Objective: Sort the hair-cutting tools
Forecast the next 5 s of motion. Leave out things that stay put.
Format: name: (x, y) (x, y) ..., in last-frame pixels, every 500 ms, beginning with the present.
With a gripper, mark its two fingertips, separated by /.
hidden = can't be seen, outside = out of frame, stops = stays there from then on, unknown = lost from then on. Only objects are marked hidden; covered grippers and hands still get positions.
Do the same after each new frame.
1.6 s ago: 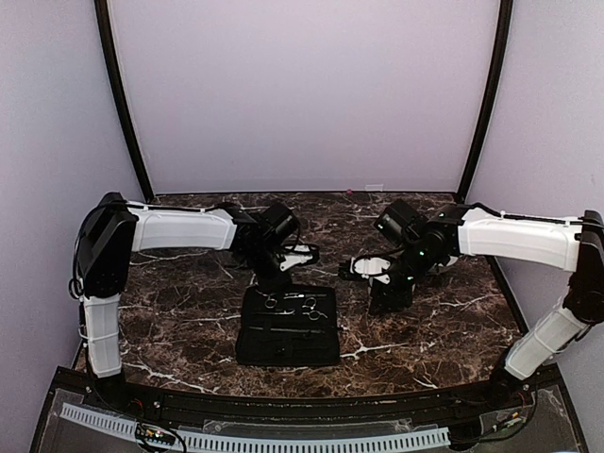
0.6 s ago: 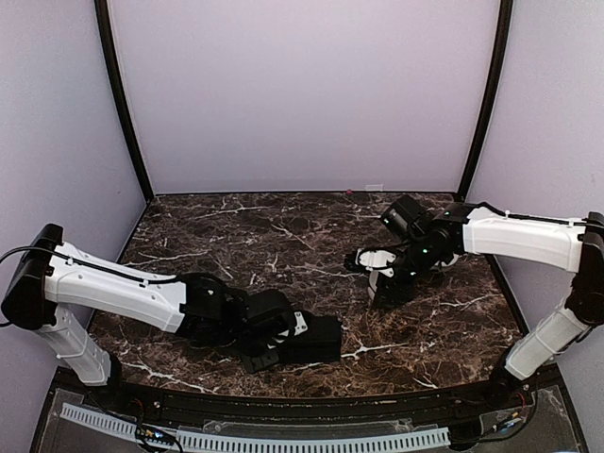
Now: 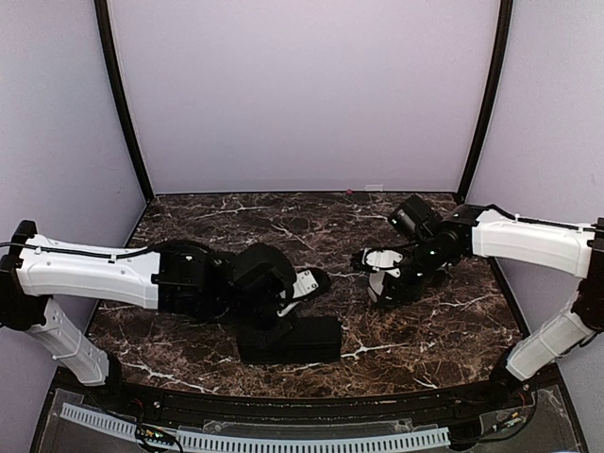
left gripper: (270, 344)/(292, 332) (278, 350)/(297, 339) (287, 355)/(302, 346) (293, 359)/(305, 351) (289, 361)/(301, 353) (281, 364)/(291, 357) (281, 364)/(291, 357) (281, 365)/(291, 358) (279, 379)/(295, 372) (294, 377)/(312, 371) (303, 368)/(320, 361)
right gripper: (378, 306)/(399, 305) (376, 305)/(397, 305) (374, 305)/(394, 305) (367, 309)/(386, 309) (349, 321)/(358, 320) (341, 324)/(347, 324) (342, 324)/(348, 324) (347, 325)/(354, 324) (339, 312)/(345, 312) stops

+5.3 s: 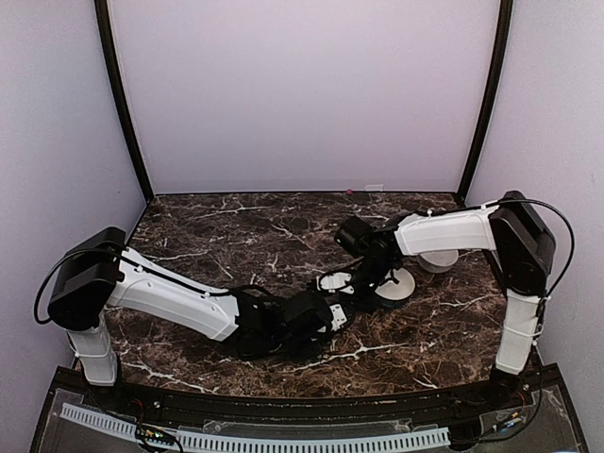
black zippered scissor case: (288, 329) (290, 329) (289, 326) (289, 312) (290, 309) (290, 309) (299, 321) (298, 316) (293, 304) (289, 293) (288, 292)
left gripper: (306, 359)/(321, 352) (306, 359)/(321, 352) (294, 359)/(310, 350) (264, 353)/(280, 341) (254, 349)/(271, 337) (253, 348)/(269, 336) (256, 351)/(270, 340) (265, 348)/(280, 337) (276, 344)/(293, 332) (288, 340)/(305, 328) (300, 341)/(316, 328)
right gripper: (341, 315)/(347, 315) (344, 322)/(351, 321) (341, 319)/(348, 319) (331, 288)/(337, 288) (326, 291)/(332, 292) (320, 310)/(326, 311) (324, 326)/(331, 326) (325, 318)/(332, 319) (324, 303)/(331, 305) (324, 291)/(330, 293) (329, 294)/(336, 295)

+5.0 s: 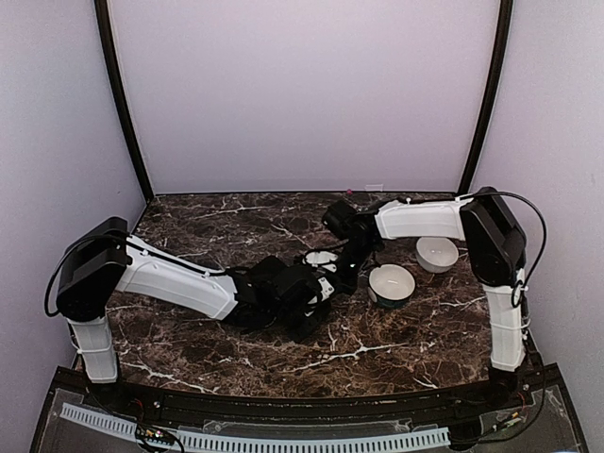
black zippered scissor case: (288, 292) (288, 292) (294, 281) (292, 280) (284, 287) (276, 293) stops
left gripper: (301, 341)/(317, 328) (302, 341)/(318, 328) (282, 329)/(298, 313) (268, 313)/(282, 298) (257, 302)/(271, 290) (247, 292)/(261, 282) (261, 299)/(274, 292) (267, 300)/(280, 292) (267, 300)/(280, 292) (267, 300)/(280, 292) (262, 301)/(275, 292)
right gripper: (329, 294)/(336, 295) (335, 303)/(342, 304) (344, 277)/(350, 278) (338, 268)/(343, 269) (327, 272)/(333, 273) (317, 277)/(323, 278) (315, 278)/(321, 279) (327, 288)/(333, 289) (325, 305)/(332, 306) (332, 309)/(338, 309) (353, 294)/(363, 295)

